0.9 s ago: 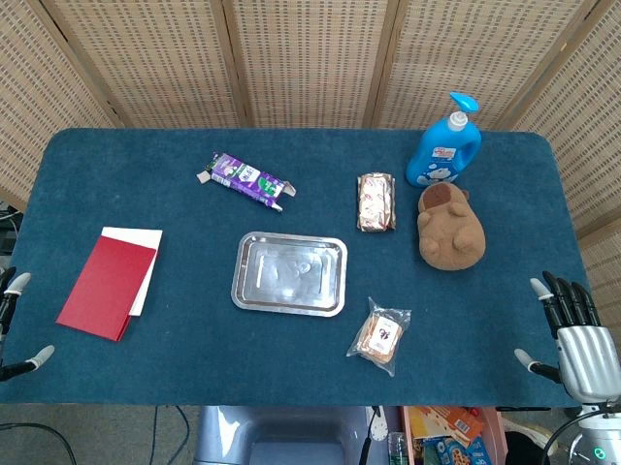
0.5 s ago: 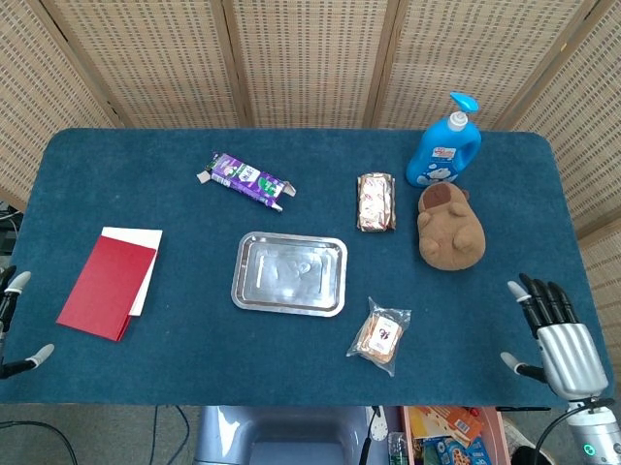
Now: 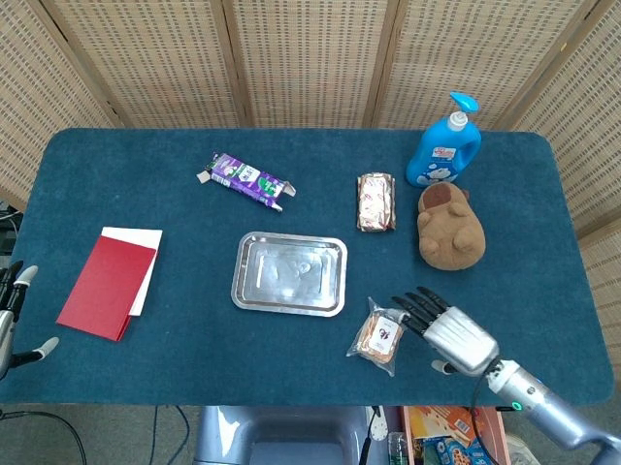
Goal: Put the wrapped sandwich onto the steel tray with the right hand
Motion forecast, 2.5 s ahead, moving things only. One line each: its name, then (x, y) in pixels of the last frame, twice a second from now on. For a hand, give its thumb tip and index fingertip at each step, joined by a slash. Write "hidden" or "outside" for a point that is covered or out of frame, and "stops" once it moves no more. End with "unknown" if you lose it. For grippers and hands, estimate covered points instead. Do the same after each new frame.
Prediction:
wrapped sandwich: (379, 336) (379, 336) (390, 335) (313, 280) (297, 273) (290, 270)
left robot hand: (56, 339)/(36, 267) (56, 333)/(36, 263) (55, 331)/(35, 261) (56, 324)/(34, 253) (54, 322)/(30, 252) (58, 325)/(36, 254)
right robot hand: (434, 364)/(389, 312) (376, 359)/(345, 341) (375, 356)/(354, 348) (298, 301)/(277, 296) (277, 292)/(252, 276) (332, 258)/(301, 224)

